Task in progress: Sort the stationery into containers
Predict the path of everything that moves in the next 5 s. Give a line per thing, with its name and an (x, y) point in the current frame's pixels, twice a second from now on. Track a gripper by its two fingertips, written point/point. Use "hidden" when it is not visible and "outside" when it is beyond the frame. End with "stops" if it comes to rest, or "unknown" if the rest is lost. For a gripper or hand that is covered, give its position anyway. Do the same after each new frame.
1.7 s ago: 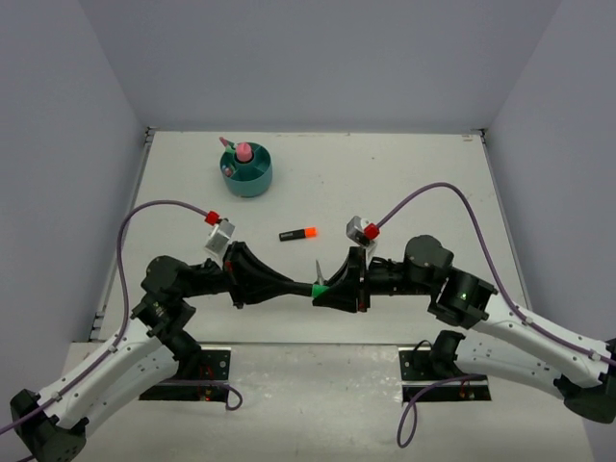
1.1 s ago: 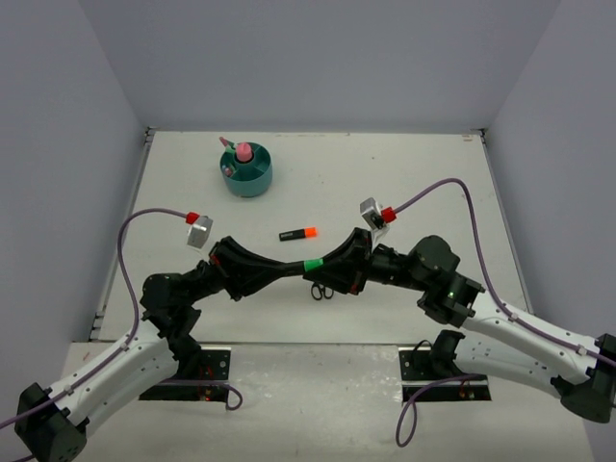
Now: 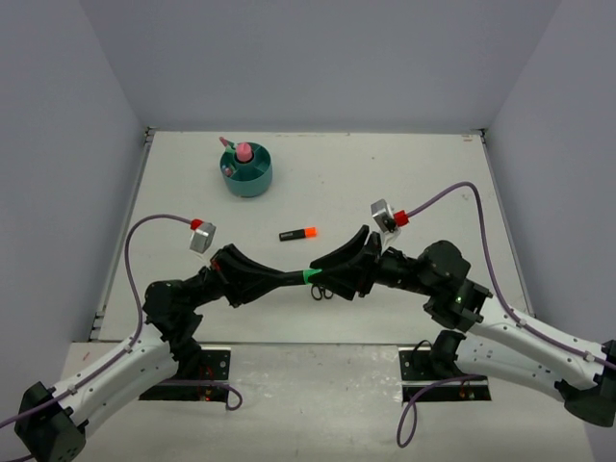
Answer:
green-capped black highlighter: (299, 277) (301, 264) (298, 238) (281, 180) (276, 152) (270, 152) (267, 157) (264, 161) (261, 162) stops
robot's left gripper: (286, 274)/(285, 276) (287, 274)/(286, 275) (245, 229)/(269, 223) (184, 244)/(219, 236) (181, 245)/(216, 239) (180, 244)/(215, 239) (181, 243)/(215, 239) (182, 243)/(216, 239) (220, 242)/(255, 239) (267, 247)/(298, 234) (277, 250)/(300, 230)
robot's right gripper: (309, 276)/(310, 264) (306, 277)/(306, 273) (314, 240)/(316, 238) (284, 183)/(288, 183) (277, 148)/(281, 148) (269, 151)/(272, 150) (269, 154)/(272, 154) (268, 168)/(286, 165) (314, 188)/(339, 186) (360, 225)/(393, 227) (366, 226)/(399, 228)

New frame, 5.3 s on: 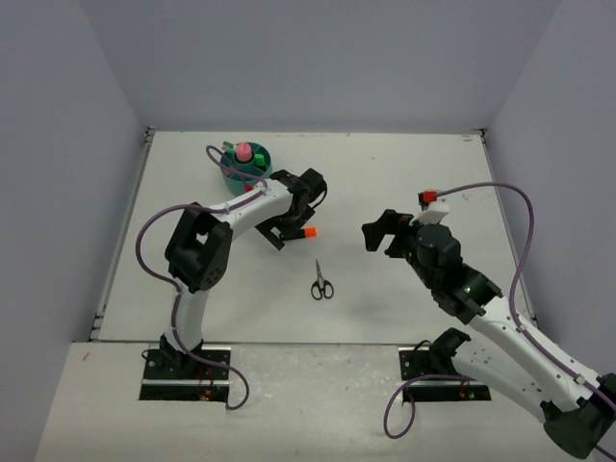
orange-capped black highlighter: (297, 234) (297, 236) (295, 238) (292, 239) (290, 239) (291, 236) (301, 262) (309, 281) (312, 285) (314, 280) (317, 277)
robot's left gripper: (278, 246)/(298, 224) (280, 247)/(297, 227) (286, 240)/(289, 236) (277, 243)/(280, 238) (283, 234)/(286, 229) (284, 234)/(287, 229) (291, 222)/(312, 227) (313, 264)/(311, 286) (313, 279)/(313, 282) (313, 274)/(313, 276) (314, 271)/(313, 274)
robot's right gripper: (365, 225)/(396, 227) (364, 227)/(394, 228) (365, 227)/(394, 228) (327, 248)/(350, 242) (298, 256)/(308, 253) (293, 247)/(296, 246) (318, 260)/(320, 257) (320, 297)/(321, 293) (323, 293)/(324, 289) (325, 284)/(326, 280) (327, 275)/(328, 271)

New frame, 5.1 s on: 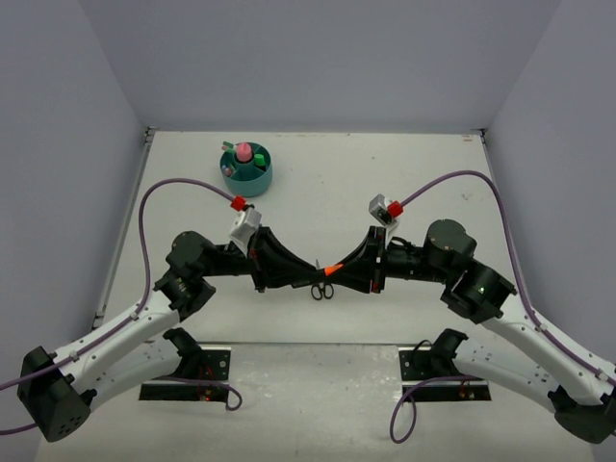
orange-capped black highlighter: (318, 276) (319, 271) (313, 236) (302, 188) (276, 138) (269, 143) (264, 145) (264, 153) (265, 167) stops
robot's left gripper: (314, 271)/(314, 273) (316, 268)/(316, 271) (312, 244)/(323, 265) (209, 220)/(244, 217) (175, 243)/(212, 234) (180, 240)/(217, 233) (179, 240)/(216, 234) (177, 240)/(214, 234) (176, 239)/(213, 233) (181, 238)/(218, 232) (213, 239)/(250, 239)
robot's right gripper: (328, 274)/(329, 270) (327, 268)/(328, 265) (324, 241)/(326, 238) (305, 185)/(309, 185) (275, 128)/(279, 128) (270, 136)/(274, 135) (267, 137)/(271, 136) (263, 139)/(271, 138) (260, 141)/(275, 138) (305, 157)/(323, 154) (333, 256)/(341, 253)

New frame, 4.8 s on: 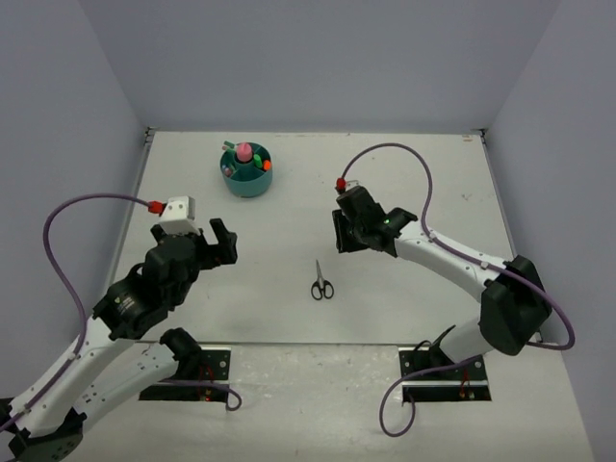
black-handled scissors: (321, 283) (321, 283) (321, 283) (313, 279) (298, 271) (295, 268) (294, 254) (292, 222) (256, 178) (253, 178) (252, 173)
robot's left gripper: (196, 237)/(234, 234) (215, 240)/(252, 240) (219, 240)/(255, 242) (229, 241)/(263, 243) (285, 248)/(304, 253) (293, 245)/(300, 247) (301, 244)/(301, 244) (299, 207)/(299, 207) (271, 169)/(271, 169) (262, 177)/(262, 177) (261, 172)/(261, 172)
robot's right gripper: (338, 244)/(347, 242) (331, 276)/(338, 273) (330, 288)/(335, 286) (330, 288)/(330, 288) (309, 273)/(310, 273) (306, 268)/(306, 268) (306, 271)/(318, 264) (342, 257)/(376, 249) (341, 263)/(373, 253) (333, 267)/(365, 256) (329, 270)/(361, 258)

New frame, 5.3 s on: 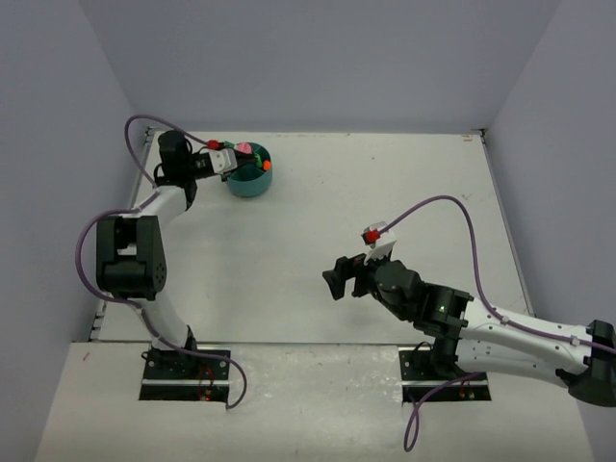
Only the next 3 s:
robot's left gripper: (257, 158)/(257, 158) (256, 168)/(256, 169) (254, 165)/(256, 172) (211, 95)/(239, 131) (183, 229)/(216, 225) (169, 224)/(206, 221) (176, 224)/(212, 223)
robot's right gripper: (324, 272)/(355, 260) (323, 272)/(354, 259) (321, 274)/(351, 260) (331, 264)/(364, 253) (392, 232)/(431, 233) (416, 223)/(453, 233) (423, 224)/(460, 235)

